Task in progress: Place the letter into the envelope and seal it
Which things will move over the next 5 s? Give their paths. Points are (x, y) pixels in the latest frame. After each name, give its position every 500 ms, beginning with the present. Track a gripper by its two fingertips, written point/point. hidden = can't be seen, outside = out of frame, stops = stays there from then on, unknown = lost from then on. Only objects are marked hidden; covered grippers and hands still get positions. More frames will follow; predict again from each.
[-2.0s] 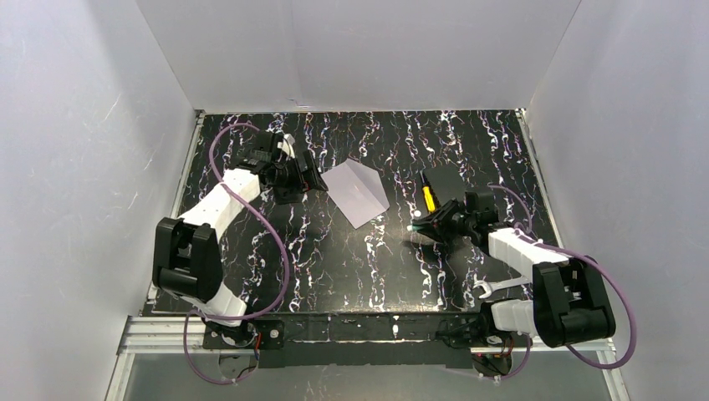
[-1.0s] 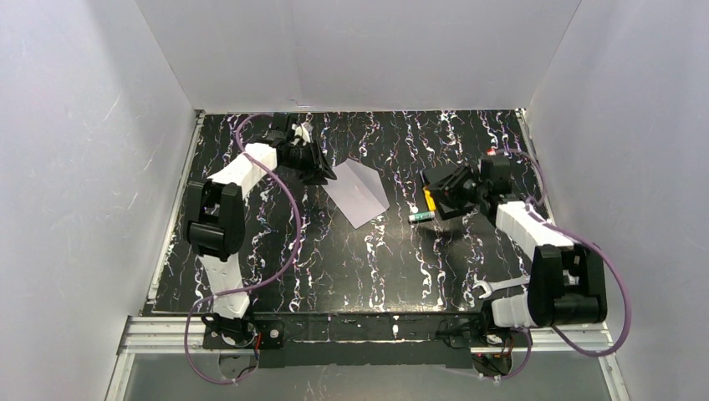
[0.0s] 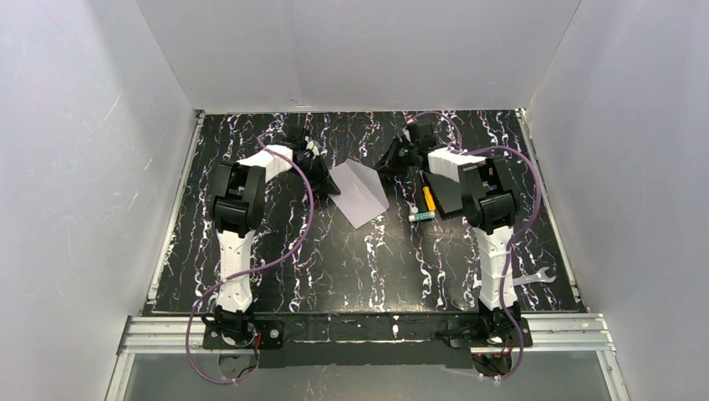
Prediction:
robot's right gripper: (373, 170)/(373, 170) (355, 181)/(355, 181) (352, 187)/(352, 187) (351, 193)/(353, 192) (356, 204)/(361, 200) (360, 210)/(365, 206) (352, 202)/(356, 199) (343, 189)/(346, 188) (345, 192)/(346, 192) (348, 205)/(351, 202) (351, 210)/(351, 210)

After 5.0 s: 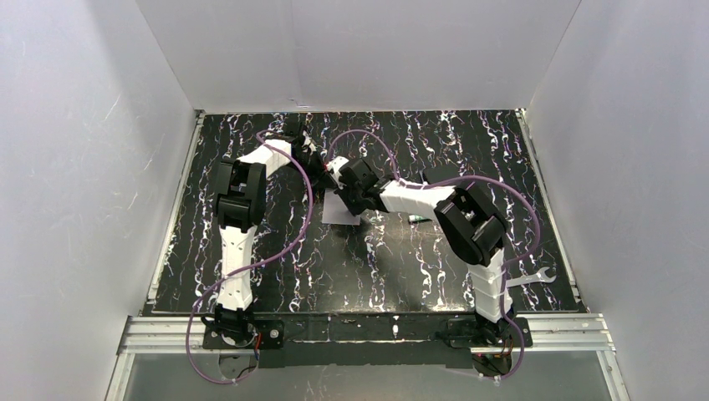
green and white glue stick: (421, 217) (421, 217) (421, 217) (421, 217) (421, 217) (421, 217) (421, 217) (421, 217) (419, 215) (406, 195) (361, 161)
robot's left gripper: (336, 188)/(337, 188) (336, 188)/(336, 188) (335, 188)/(335, 188) (335, 187)/(335, 187) (332, 187)/(333, 186) (295, 170)/(314, 160) (285, 189)/(307, 178) (285, 189)/(306, 178) (285, 190)/(307, 179) (308, 184)/(326, 173) (348, 160)/(356, 157)
robot's right gripper: (351, 208)/(351, 208) (341, 194)/(341, 194) (344, 184)/(344, 184) (340, 175)/(340, 175) (339, 168)/(343, 168) (404, 169)/(420, 171) (425, 210)/(433, 217) (425, 210)/(432, 217) (427, 215)/(429, 217) (407, 182)/(409, 183) (357, 148)/(359, 148)

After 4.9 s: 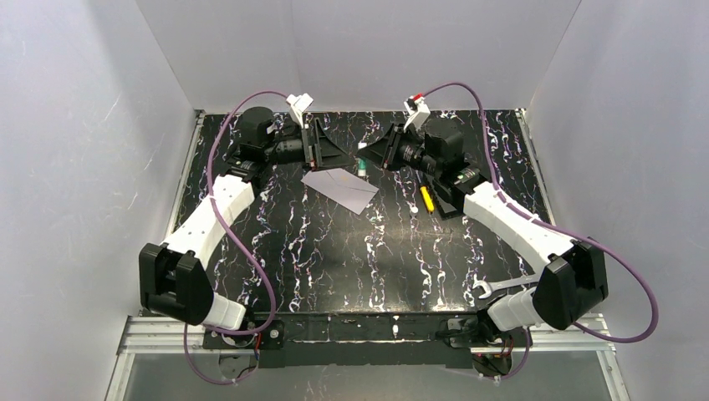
green and white glue stick: (362, 163) (356, 146) (356, 145) (354, 151) (351, 149) (349, 146) stops
robot's left gripper: (345, 163)/(354, 159) (355, 156)/(359, 154) (360, 154)/(361, 154) (360, 164)/(360, 165) (357, 165)/(358, 165) (353, 161)/(352, 162) (352, 149)/(353, 150) (344, 158)/(346, 159) stops
robot's right gripper: (360, 151)/(362, 151) (351, 136)/(353, 136) (347, 138)/(355, 139) (346, 143)/(352, 143) (350, 138)/(352, 138) (345, 134)/(345, 133) (337, 125)/(349, 129) (338, 130)/(349, 134) (342, 128)/(344, 128) stops

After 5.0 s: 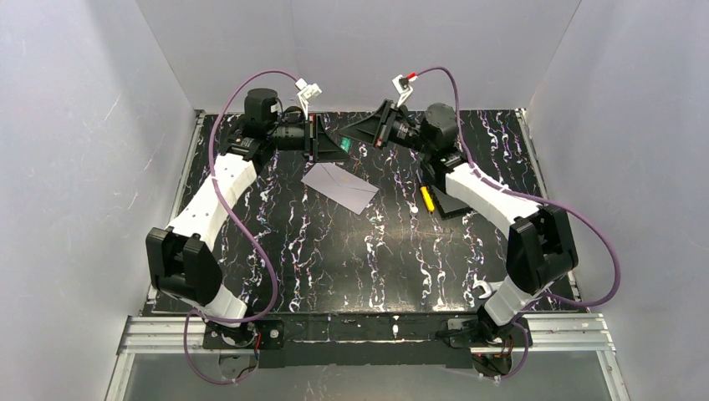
green and white glue stick: (345, 145) (344, 136) (340, 131) (339, 130) (336, 129) (329, 125) (321, 121) (322, 122) (323, 129) (323, 136) (319, 154)
robot's left gripper: (348, 155)/(349, 156) (350, 153)/(351, 154) (344, 143)/(346, 143) (345, 143)/(346, 143) (346, 138)/(347, 137) (334, 127)/(337, 125) (327, 123)/(329, 120) (328, 126)/(330, 124) (325, 129)/(327, 126) (315, 139)/(325, 122) (324, 154)/(328, 142)
robot's right gripper: (341, 131)/(342, 131) (346, 125)/(343, 125) (339, 112)/(349, 119) (335, 123)/(337, 124) (334, 125)/(336, 125) (339, 133)/(353, 131) (317, 143)/(338, 136) (319, 136)/(332, 132) (319, 136)/(323, 134) (325, 145)/(327, 142) (326, 162)/(327, 159)

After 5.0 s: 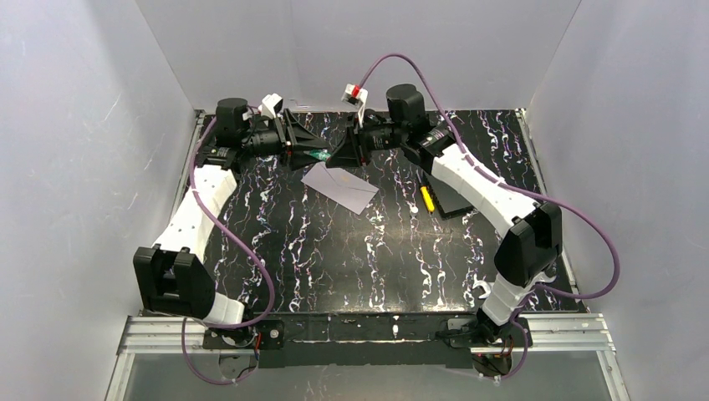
green and white glue stick: (319, 155) (318, 158) (315, 163) (310, 166) (307, 168) (308, 168) (309, 169) (320, 157) (326, 143) (329, 137) (329, 137)
small white glue cap: (413, 209) (413, 209) (413, 209) (413, 209) (413, 209) (413, 209) (413, 209) hidden (351, 136) stops
robot's left gripper: (325, 155)/(328, 145) (327, 160)/(328, 152) (325, 159)/(326, 156) (310, 161)/(313, 158) (307, 168)/(310, 165) (308, 168)/(311, 166) (308, 169)/(311, 166) (320, 157)/(322, 153) (327, 135)/(327, 130) stops
robot's right gripper: (326, 162)/(327, 159) (329, 163)/(330, 160) (328, 169)/(334, 156) (360, 150)/(378, 147) (402, 201)/(424, 199) (407, 209)/(420, 208) (411, 212)/(416, 211) (379, 174)/(383, 174) (354, 132)/(356, 133) (348, 133)/(349, 135) (345, 134)/(346, 136)

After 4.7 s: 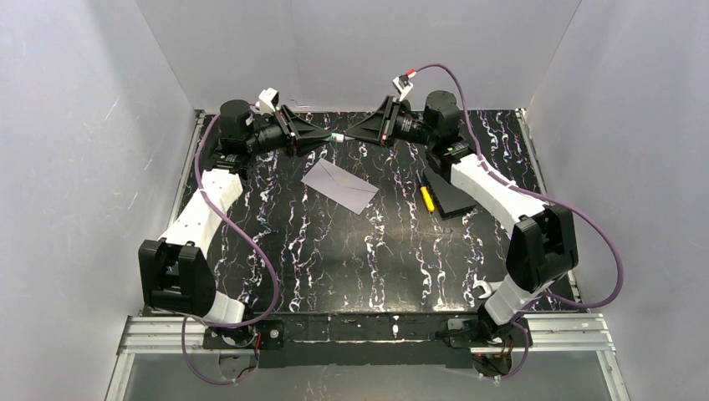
green and white glue stick: (329, 137) (329, 136) (329, 132) (330, 132) (330, 132) (330, 132) (330, 126) (330, 119) (331, 115) (337, 123) (346, 137)
small white glue cap: (347, 136) (346, 137) (345, 134) (345, 133) (344, 132) (344, 132) (343, 126) (342, 119) (341, 116) hidden (356, 138)
robot's left gripper: (330, 137)/(330, 133) (330, 136)/(331, 132) (329, 133)/(330, 129) (329, 132)/(330, 128) (329, 132)/(330, 128) (330, 132)/(331, 128) (331, 127)/(331, 123) (336, 121)/(335, 117) (336, 118)/(335, 115) (335, 117)/(335, 114) (346, 158)/(347, 155)
robot's right gripper: (346, 133)/(347, 134) (345, 136)/(346, 137) (344, 133)/(345, 135) (347, 132)/(348, 133) (346, 129)/(347, 130) (344, 131)/(345, 132) (343, 126)/(344, 127) (341, 119)/(341, 120) (337, 117)/(337, 119) (334, 114)/(335, 116) (366, 125)/(374, 139)

